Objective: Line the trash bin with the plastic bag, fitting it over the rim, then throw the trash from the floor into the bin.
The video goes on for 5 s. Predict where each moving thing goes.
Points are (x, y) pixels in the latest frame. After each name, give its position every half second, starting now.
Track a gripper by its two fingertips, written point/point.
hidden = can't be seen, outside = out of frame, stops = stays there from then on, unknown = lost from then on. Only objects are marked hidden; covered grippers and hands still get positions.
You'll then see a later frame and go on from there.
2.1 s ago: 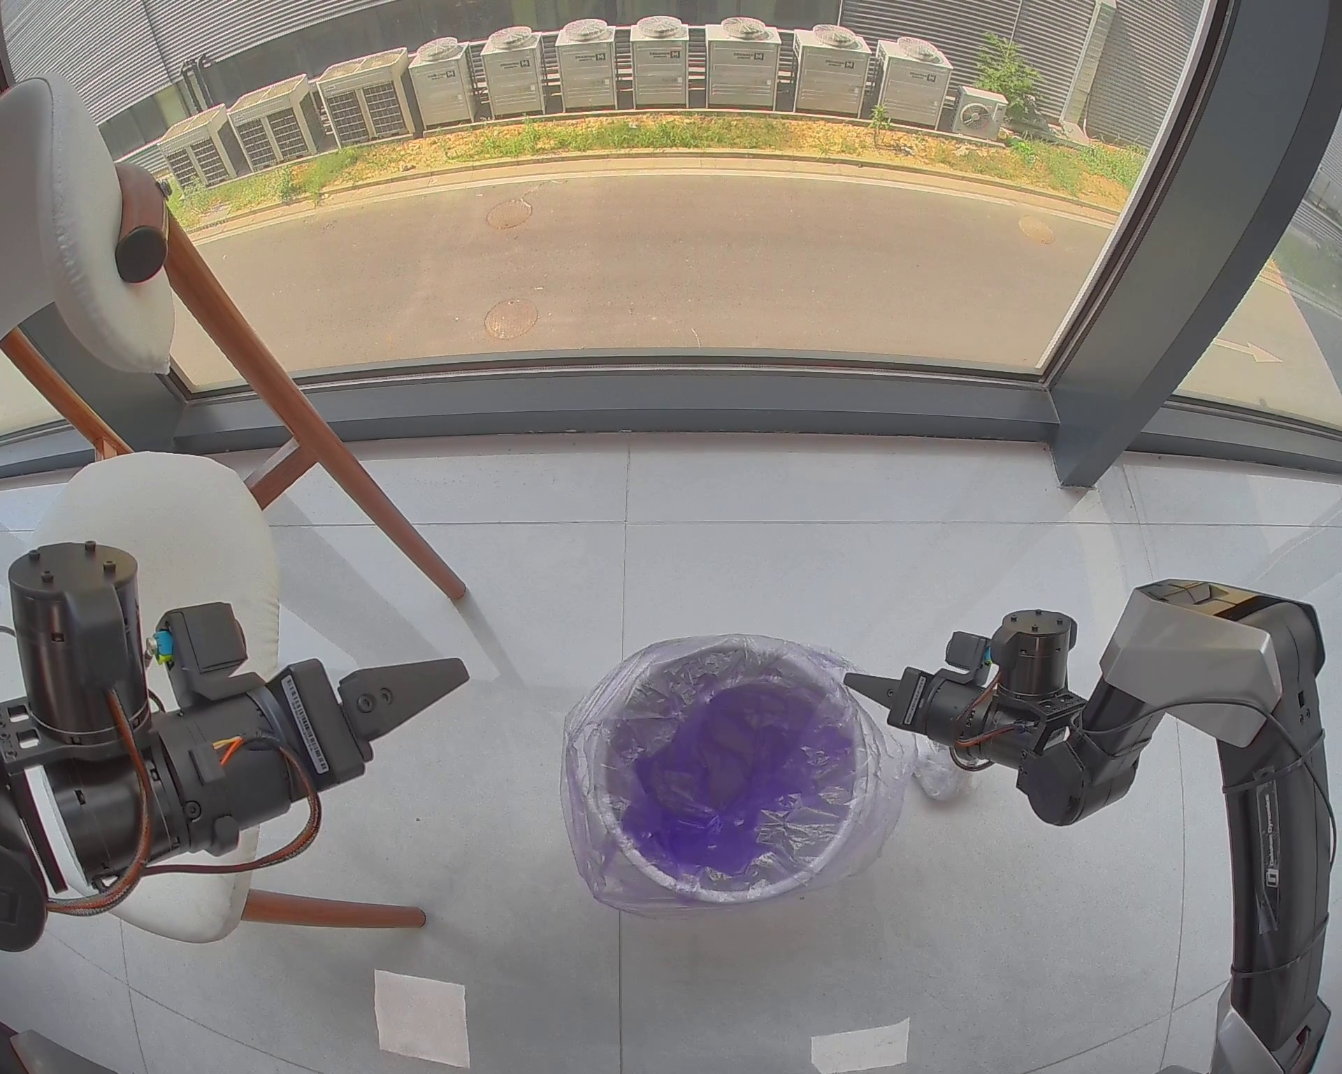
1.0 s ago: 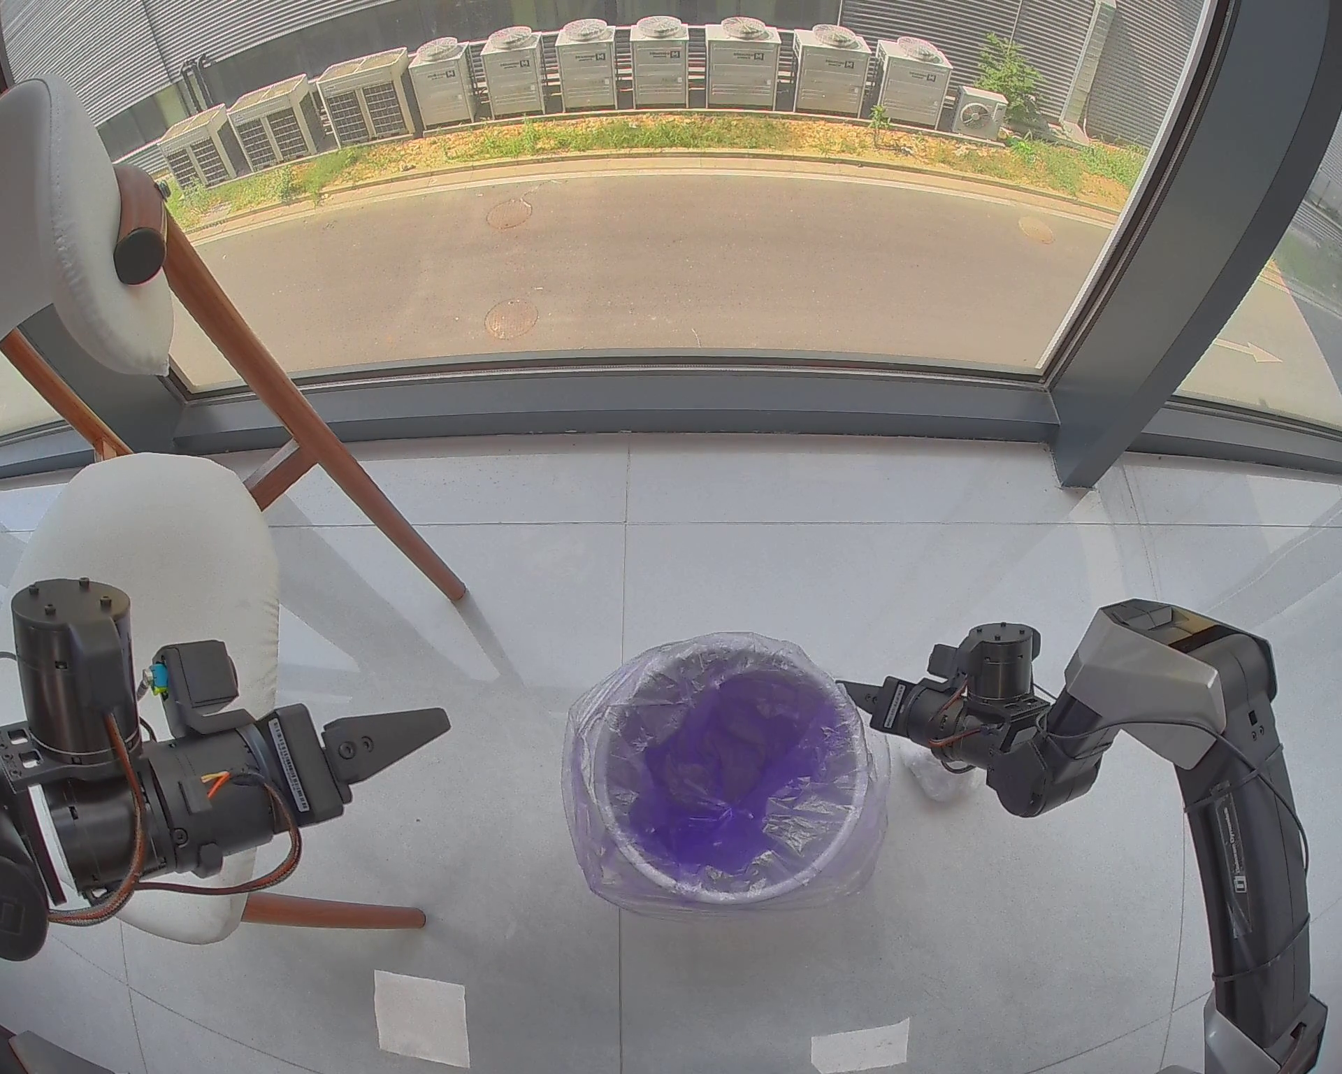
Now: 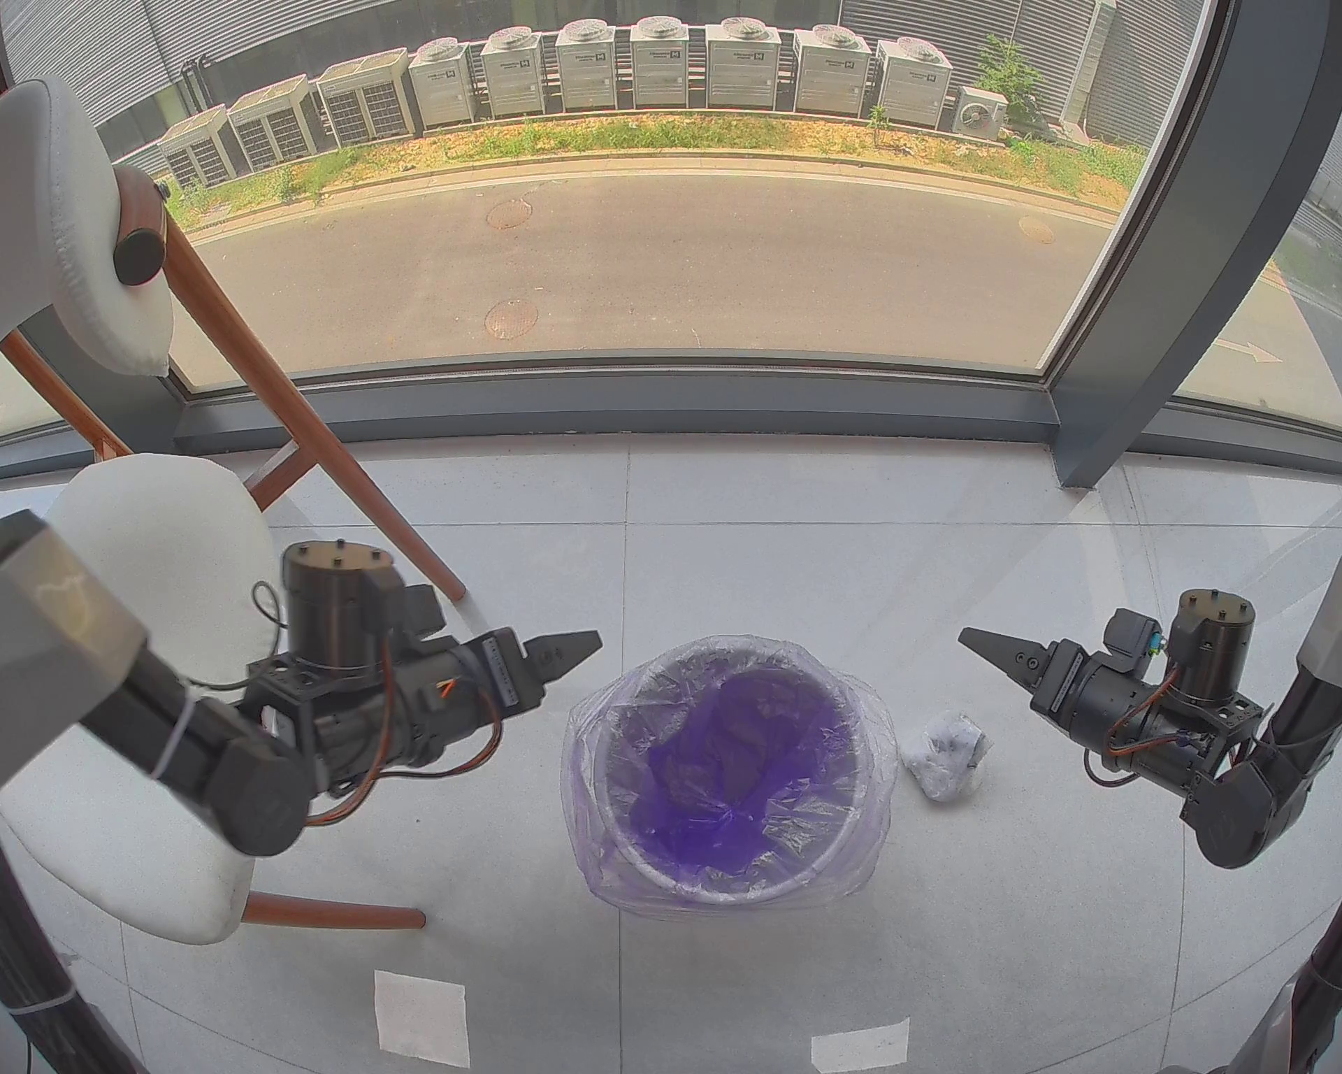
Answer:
purple plastic bag: (730, 776) (730, 776) (732, 777) (736, 780) (746, 784) (752, 788) stops
robot's left gripper: (506, 675)/(594, 640) (544, 714)/(615, 667) (555, 739)/(621, 687) (584, 729)/(612, 706) (602, 718)/(605, 716) (611, 722)/(614, 719) (587, 744)/(624, 716) (534, 738)/(602, 691) (501, 789)/(584, 761) (528, 796)/(612, 785) (539, 769)/(624, 763)
robot's right gripper: (967, 642)/(1014, 678) (980, 666)/(1025, 699) (977, 673)/(1022, 706) (963, 682)/(1010, 712) (961, 684)/(1008, 713) (963, 694)/(1010, 722) (963, 704)/(1011, 732) (970, 708)/(1017, 735) (970, 718)/(1018, 743) stops

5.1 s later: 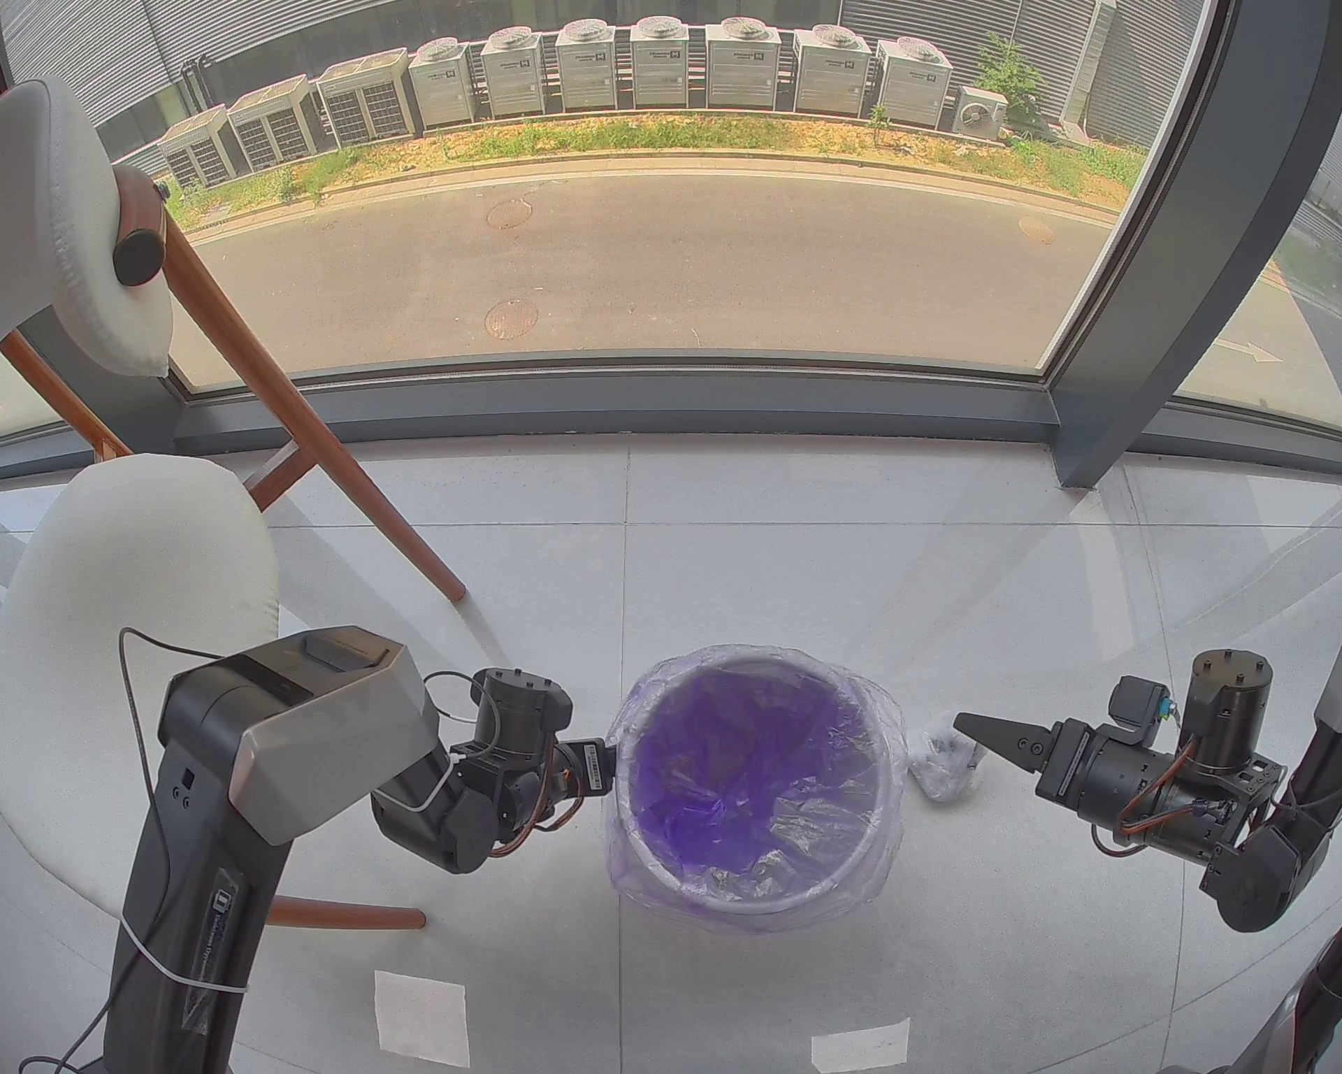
purple plastic bag: (757, 789) (756, 780) (751, 734) (747, 683) (746, 671) stops
round white trash bin: (755, 785) (754, 775) (751, 728) (749, 674) (749, 663) stops
crumpled white trash wad: (946, 759) (945, 752) (944, 715) (938, 675) stops
robot's left gripper: (540, 754)/(625, 747) (531, 754)/(612, 738) (529, 754)/(610, 736) (537, 736)/(616, 719) (578, 721)/(582, 720) (587, 699)/(592, 698) (528, 722)/(610, 710) (466, 712)/(564, 698) (376, 731)/(474, 724) (338, 734)/(428, 723) (324, 728)/(411, 713)
robot's right gripper: (962, 726)/(1012, 751) (962, 728)/(1012, 753) (959, 730)/(1009, 754) (961, 721)/(1010, 745) (959, 721)/(1008, 745) (963, 701)/(1012, 726) (960, 707)/(1011, 732) (965, 712)/(1014, 739) (970, 719)/(1018, 751) (937, 719)/(988, 752) (892, 677)/(947, 714)

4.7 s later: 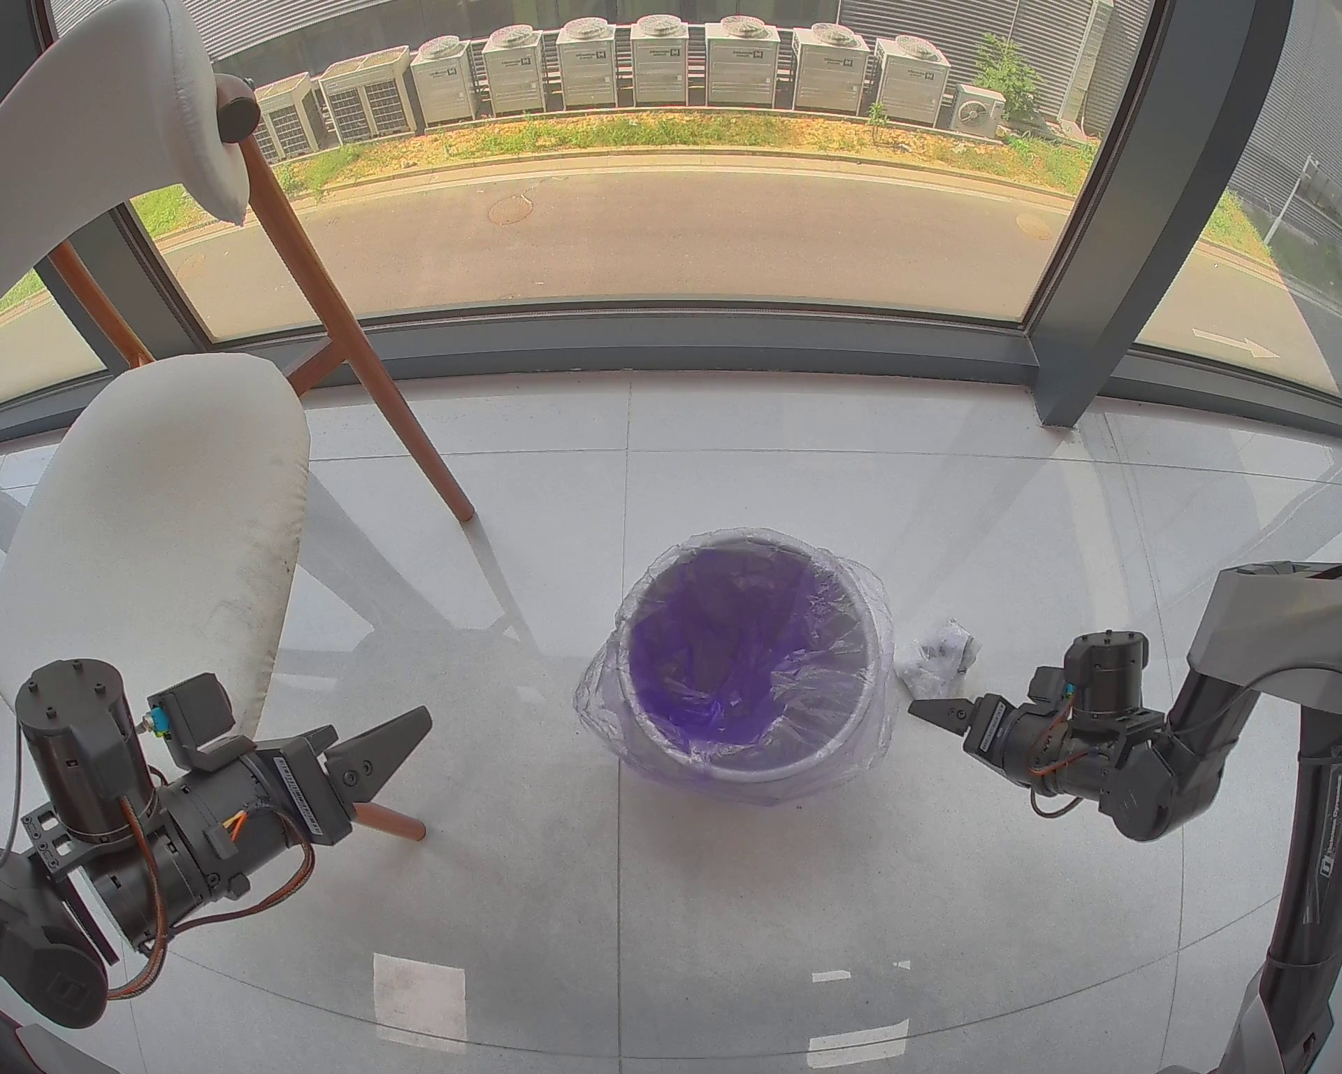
robot's left gripper: (333, 731)/(422, 718) (320, 728)/(407, 712) (322, 738)/(410, 723) (324, 751)/(412, 737) (323, 753)/(411, 739) (311, 748)/(398, 732) (318, 752)/(406, 736) (319, 757)/(407, 742) stops
robot's right gripper: (915, 712)/(969, 746) (880, 681)/(936, 717) (849, 689)/(904, 730) (857, 716)/(874, 728) (888, 720)/(891, 722) (901, 651)/(944, 683) (886, 627)/(915, 667) (850, 620)/(875, 665) (859, 653)/(861, 656) (895, 691)/(909, 700) (883, 720)/(921, 675)

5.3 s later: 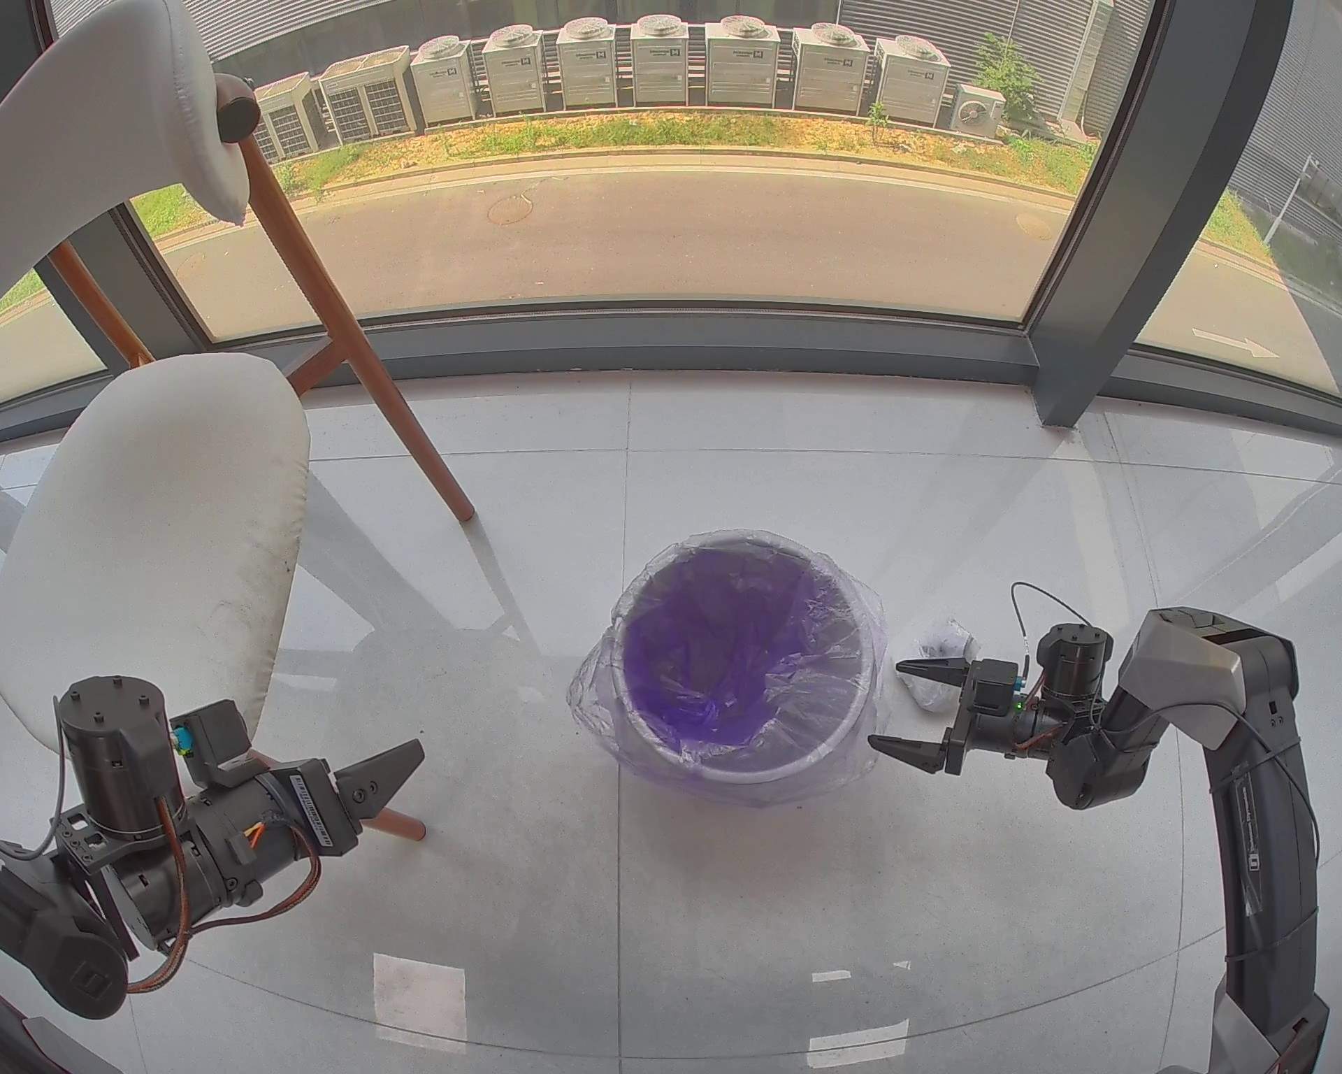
robot's left gripper: (326, 764)/(416, 750) (328, 767)/(418, 753) (327, 770)/(417, 756) (327, 770)/(417, 756) (324, 773)/(414, 759) (322, 773)/(412, 758) (324, 771)/(413, 756) (323, 773)/(413, 759) (329, 771)/(419, 758) (319, 731)/(408, 720) (284, 692)/(373, 690)
robot's right gripper: (877, 740)/(904, 671) (837, 754)/(861, 679) (844, 727)/(846, 720) (856, 739)/(858, 736) (861, 745)/(862, 743) (870, 743)/(872, 742) (872, 777)/(875, 776) (854, 791)/(886, 772) (894, 710)/(922, 672) (1002, 676)/(1032, 646) (1082, 655)/(1142, 665)

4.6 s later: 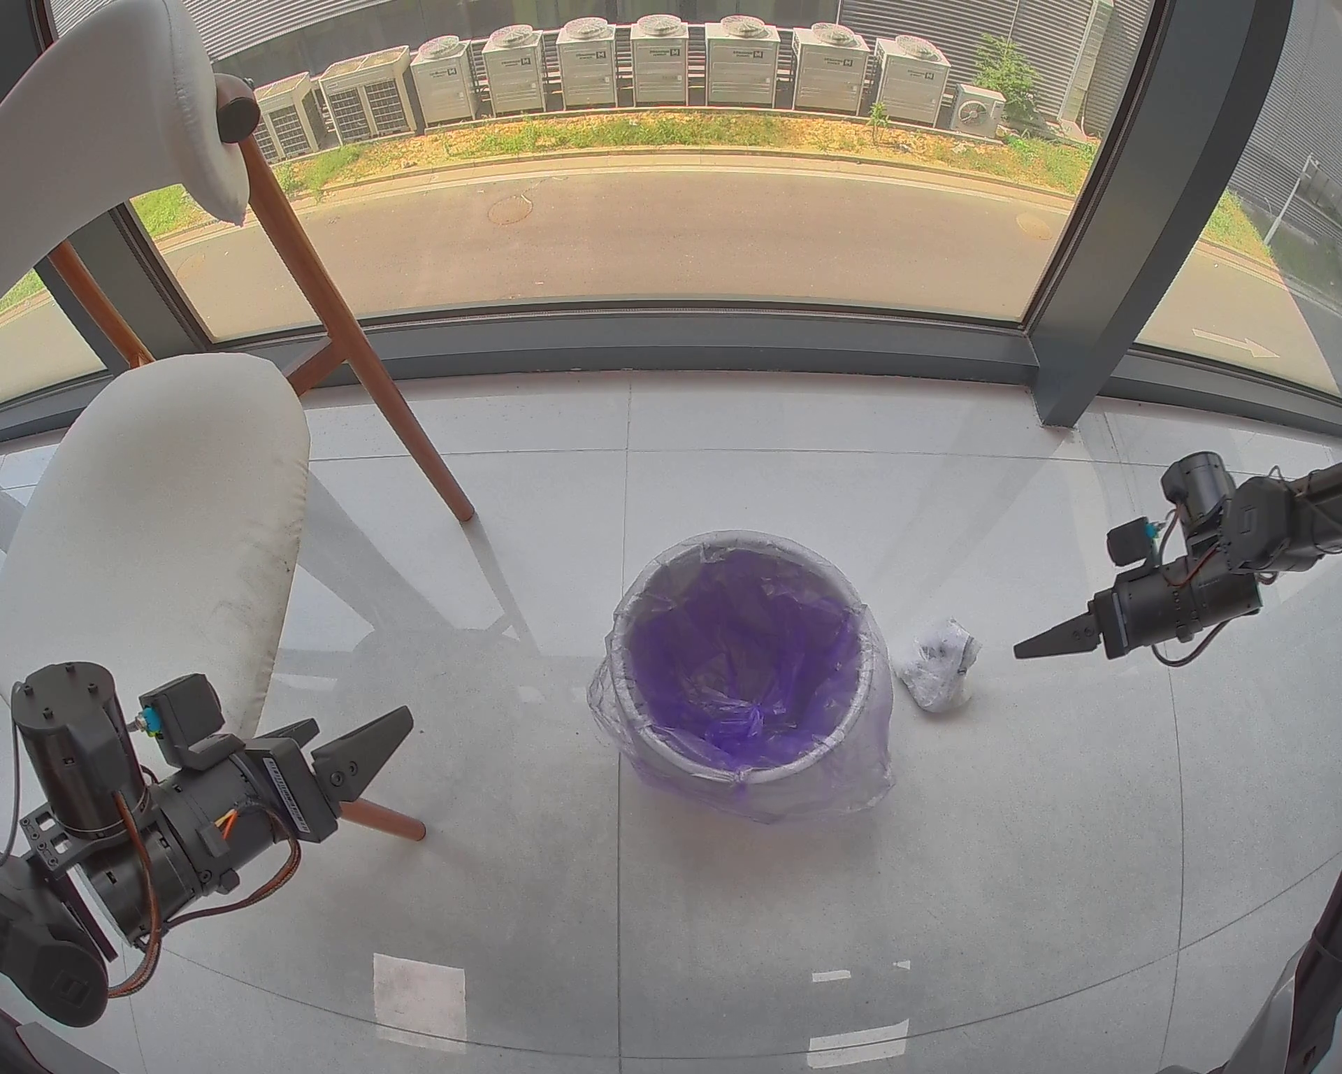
purple plastic bag: (744, 678) (744, 678) (745, 686) (746, 726) (747, 751) stops
round white trash bin: (742, 661) (742, 661) (743, 670) (744, 714) (744, 741) stops
crumpled white trash wad: (937, 667) (937, 667) (938, 674) (940, 708) (941, 727) (949, 696) (984, 566) (950, 554) (823, 652) (769, 710) (742, 733)
robot's left gripper: (314, 724)/(404, 718) (274, 684)/(363, 682) (246, 666)/(338, 673) (251, 644)/(345, 653) (247, 664)/(341, 678) (234, 666)/(326, 678) (196, 662)/(284, 668) (159, 614)/(242, 610) (152, 604)/(234, 597) (144, 622)/(225, 614) (141, 611)/(222, 602)
robot's right gripper: (1024, 656)/(1060, 639) (1083, 644)/(1146, 655) (1036, 663)/(1104, 653) (969, 699)/(1035, 685) (941, 706)/(1003, 690) (965, 694)/(971, 692) (1023, 523)/(1029, 524) (978, 528)/(985, 527) (845, 644)/(852, 639) (790, 708)/(797, 703) (763, 731)/(770, 727)

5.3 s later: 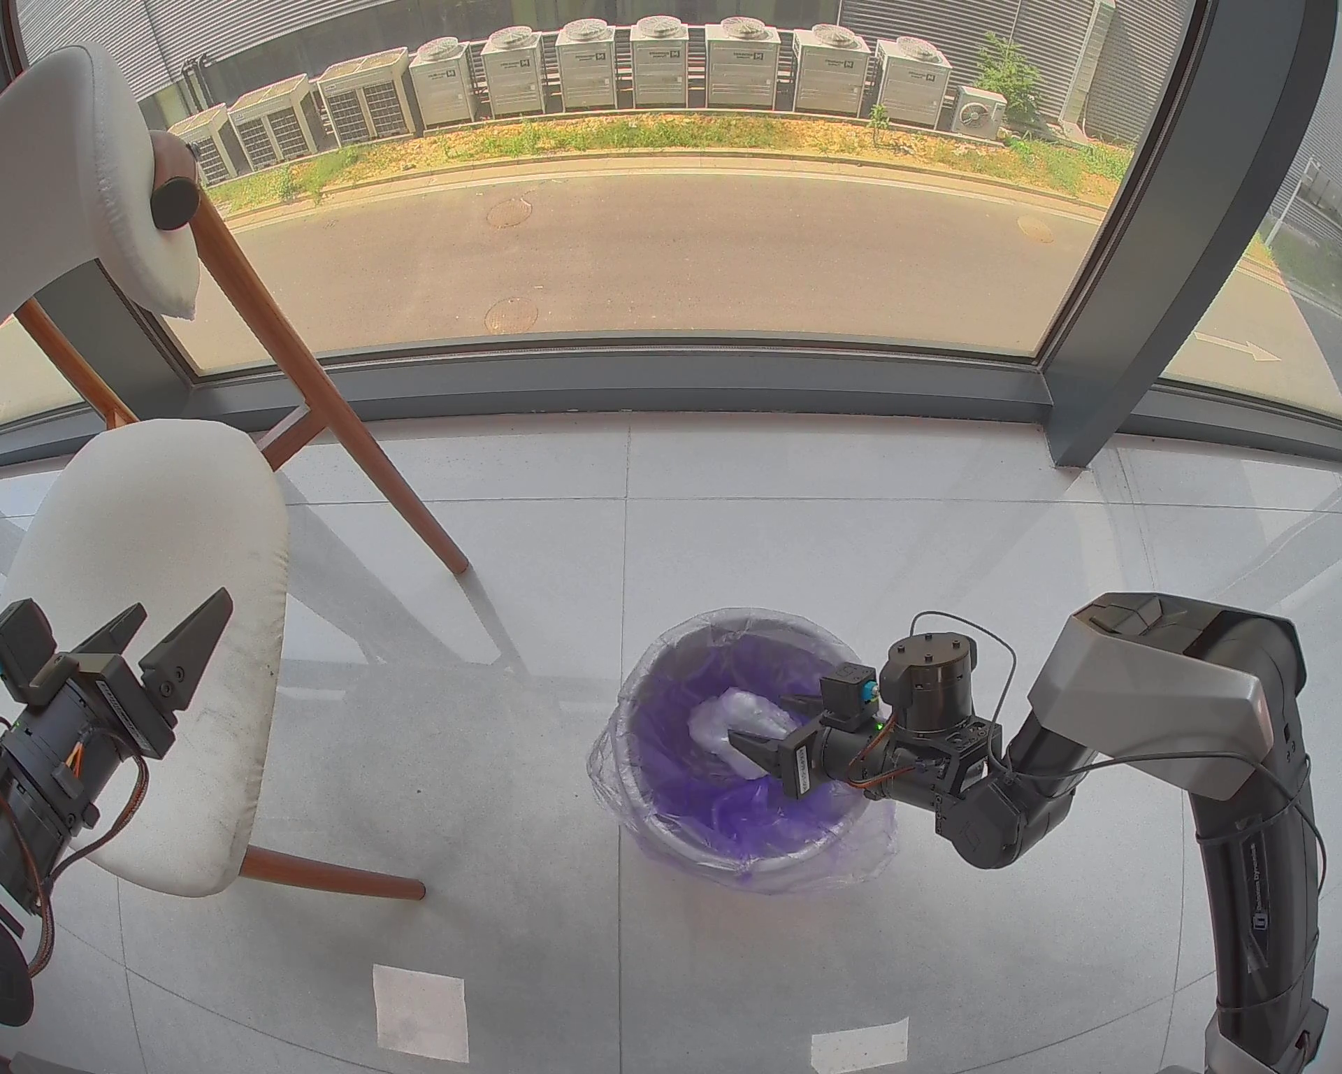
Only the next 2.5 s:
robot's left gripper: (140, 609)/(221, 599) (135, 616)/(216, 609) (94, 626)/(169, 620) (77, 735)/(149, 760) (74, 879)/(156, 909) (43, 898)/(124, 921)
robot's right gripper: (737, 736)/(786, 704) (731, 664)/(809, 618) (976, 473)/(1059, 453) (1252, 644)/(1317, 622) (1246, 892)/(1318, 850) (1270, 891)/(1338, 853)

